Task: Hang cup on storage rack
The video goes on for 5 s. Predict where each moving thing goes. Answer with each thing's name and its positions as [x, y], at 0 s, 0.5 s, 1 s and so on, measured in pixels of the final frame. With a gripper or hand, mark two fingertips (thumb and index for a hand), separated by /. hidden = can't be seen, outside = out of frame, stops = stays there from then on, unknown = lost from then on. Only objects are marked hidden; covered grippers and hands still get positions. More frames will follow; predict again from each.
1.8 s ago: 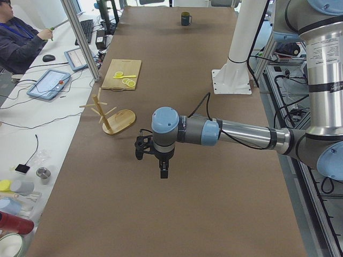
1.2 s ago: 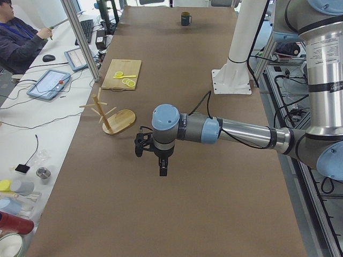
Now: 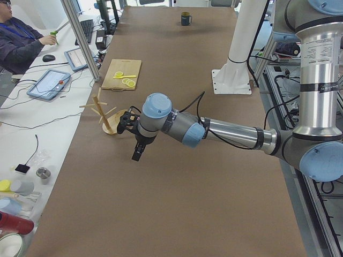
reacher stick with green handle: [62, 27] [63, 30] [63, 33] [64, 34] stops
human hand on the left: [54, 36]/[56, 40] [56, 39]/[59, 43] [58, 42]/[61, 46] [57, 44]/[59, 48] [47, 46]/[50, 49] [38, 47]/[41, 50] [31, 48]/[34, 51] stops
robot's left gripper: [136, 158]/[143, 141] [131, 155]/[140, 138] stops
robot's right gripper: [174, 4]/outside [180, 5]/[179, 0] [187, 8]/[186, 3] [188, 11]/[187, 7] [186, 12]/[186, 9] [185, 12]/[184, 10] [185, 13]/[184, 10] [185, 14]/[184, 11] [185, 14]/[185, 12] [184, 13]/[184, 13] [181, 13]/[181, 13]

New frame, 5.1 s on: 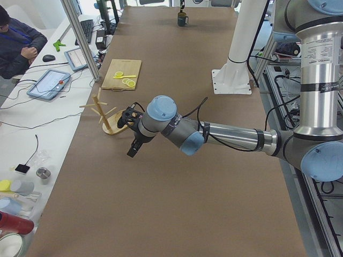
dark blue mug with yellow interior: [182, 19] [182, 20] [180, 19] [175, 22] [167, 33] [159, 44] [162, 56] [169, 69] [172, 76] stops
robot's right gripper: [181, 13]/[181, 13] [181, 13]/[181, 13] [180, 14]/[180, 14] [175, 13]/[175, 13] [165, 19]/[165, 19] [158, 36]/[158, 36] [166, 51]/[166, 50] [172, 65]/[172, 64] [173, 68]/[173, 68] [173, 70]/[173, 69] [165, 65]/[169, 61]

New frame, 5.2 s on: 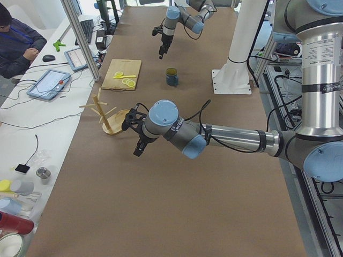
robot's left gripper: [137, 151]/[146, 134] [143, 135]/[151, 119] [149, 123]/[155, 109] [158, 114]/[163, 101] [171, 104]/[176, 94] [177, 94]/[182, 85] [177, 88]/[183, 80] [176, 88]/[181, 80] [172, 89]/[177, 81] [168, 89]/[173, 82] [167, 90]/[170, 85]
robot's right gripper: [161, 59]/[165, 54] [153, 45]/[156, 39] [151, 29]/[152, 23] [154, 14]/[153, 8] [162, 5]/[161, 0] stops

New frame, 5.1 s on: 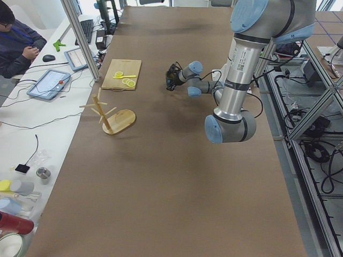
dark blue mug with yellow interior: [171, 78] [171, 77] [172, 77] [172, 77] [173, 77] [173, 76] [174, 75] [172, 70] [165, 64] [155, 62] [139, 64]
robot's left gripper: [167, 90]/[170, 86] [168, 89]/[170, 85] [169, 87]/[171, 83] [169, 87]/[171, 83] [169, 86]/[171, 82] [169, 86]/[170, 84] [171, 84]/[171, 83] [172, 78]/[172, 78] [167, 75]/[167, 75] [159, 73]/[159, 73] [148, 73]/[148, 73]

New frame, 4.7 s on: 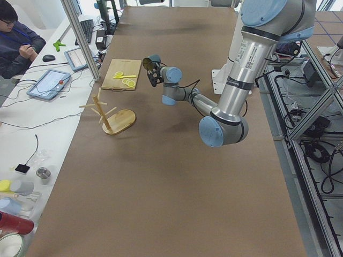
dark blue mug with yellow interior: [152, 62] [133, 64] [121, 69] [112, 74] [107, 77] [106, 78] [104, 82] [103, 87] [102, 89] [103, 91] [104, 92]
robot's left gripper: [156, 72]/[156, 72] [142, 74]/[142, 74] [126, 76]/[126, 76] [118, 81]/[118, 80] [116, 82]/[116, 82] [115, 82]/[115, 82] [112, 87]/[111, 87] [112, 93]/[111, 93] [111, 94]/[111, 94] [113, 94]/[112, 94] [114, 96]/[114, 96]

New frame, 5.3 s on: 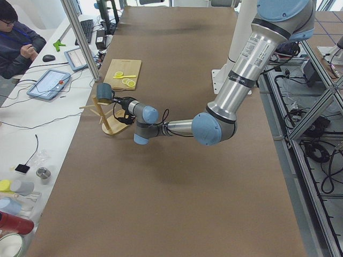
robot's left gripper: [114, 98]/[114, 97] [114, 98]/[114, 98] [118, 99]/[111, 97] [122, 99]/[110, 95] [130, 95]/[119, 90] [147, 95]/[138, 86] [148, 101]/[142, 85] [138, 108]/[136, 90] [126, 113]/[126, 95] [110, 120]/[115, 102] [105, 149]/[113, 133]

